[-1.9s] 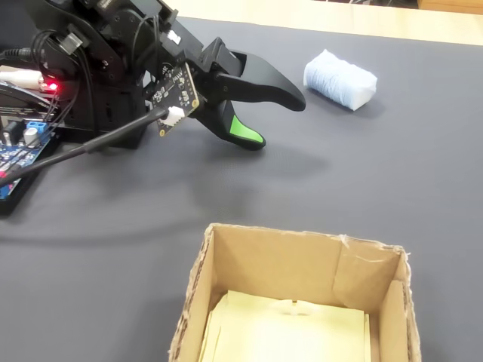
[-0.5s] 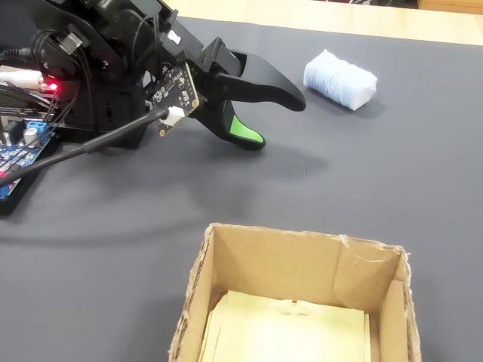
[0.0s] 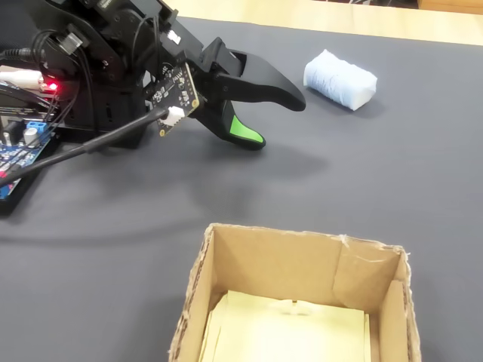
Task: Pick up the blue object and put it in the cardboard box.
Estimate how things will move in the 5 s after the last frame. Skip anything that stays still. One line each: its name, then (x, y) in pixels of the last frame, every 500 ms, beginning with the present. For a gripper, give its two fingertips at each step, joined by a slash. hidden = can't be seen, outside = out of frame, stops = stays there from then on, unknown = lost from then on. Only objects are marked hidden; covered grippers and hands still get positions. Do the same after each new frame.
light blue yarn spool: (340, 80) (340, 80) (340, 80) (340, 80) (340, 80) (340, 80) (340, 80) (341, 79) (340, 82) (336, 82) (329, 88)
black robot gripper: (303, 106)/(263, 144) (303, 106)/(263, 144) (303, 104)/(263, 142) (299, 87)/(262, 129) (288, 64)/(262, 105) (294, 72)/(295, 84) (299, 81)/(328, 64) (305, 93)/(351, 61) (311, 96)/(349, 71) (310, 95)/(345, 72) (313, 95)/(333, 82)

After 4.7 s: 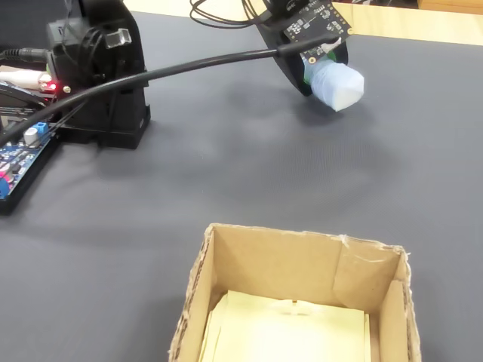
light blue yarn spool: (334, 81) (325, 94) (317, 107) (307, 117) (289, 119) (287, 171) (294, 238) (323, 316) (328, 332) stops
black robot gripper: (308, 94)/(343, 71) (317, 96)/(327, 90) (326, 97)/(312, 109) (330, 100)/(297, 124) (311, 107)/(285, 122) (309, 165)/(287, 164) (315, 214)/(295, 205) (333, 176)/(315, 193) (366, 81)/(338, 124) (345, 74)/(312, 119) (315, 96)/(278, 138)

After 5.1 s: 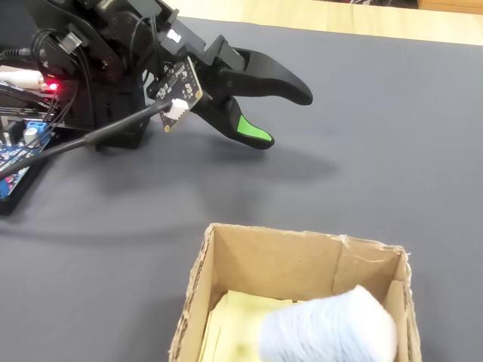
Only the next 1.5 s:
black robot gripper: (309, 101)/(272, 142) (307, 103)/(268, 144) (305, 105)/(265, 146) (303, 107)/(263, 148)

